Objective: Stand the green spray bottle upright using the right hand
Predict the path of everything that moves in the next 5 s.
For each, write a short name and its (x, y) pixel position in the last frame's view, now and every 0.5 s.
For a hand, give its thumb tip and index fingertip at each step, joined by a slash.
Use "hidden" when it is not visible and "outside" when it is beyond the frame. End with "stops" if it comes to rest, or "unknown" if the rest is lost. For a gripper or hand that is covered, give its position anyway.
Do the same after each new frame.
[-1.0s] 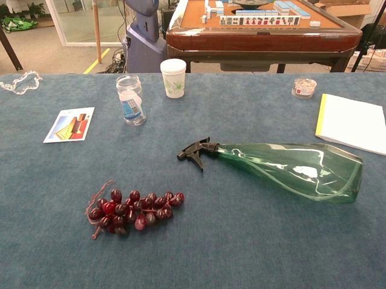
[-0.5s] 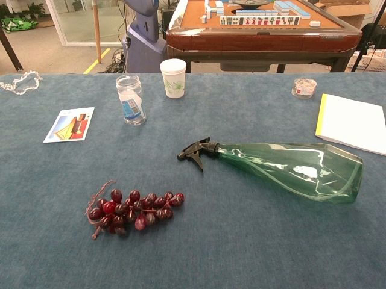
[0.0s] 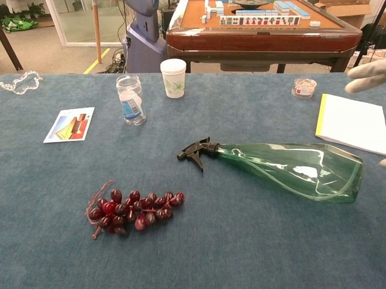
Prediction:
green spray bottle: (289, 166) (289, 166) (292, 162) (300, 146) (300, 143) (300, 143) (300, 143) (302, 140) (293, 127) (296, 113) (283, 95)
right robot hand: (381, 163)/(349, 74) (314, 173)/(288, 93) (307, 172)/(284, 102) (323, 153)/(300, 91) (305, 148)/(274, 87) (271, 157)/(248, 120) (257, 156)/(238, 129) (258, 155)/(244, 137) (252, 128)/(241, 108) (267, 89)/(261, 65) (269, 69)/(260, 55)

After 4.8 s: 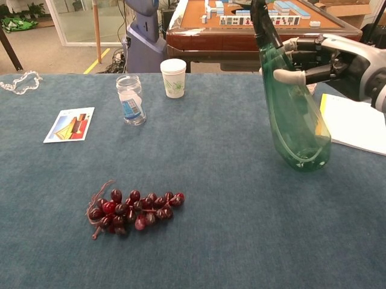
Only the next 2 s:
green spray bottle: (292, 100) (271, 89) (270, 98) (269, 102) (269, 102)
right robot hand: (274, 74)/(265, 58) (262, 61)/(252, 51) (268, 74)/(257, 62) (278, 79)/(264, 55) (298, 86)/(281, 49)

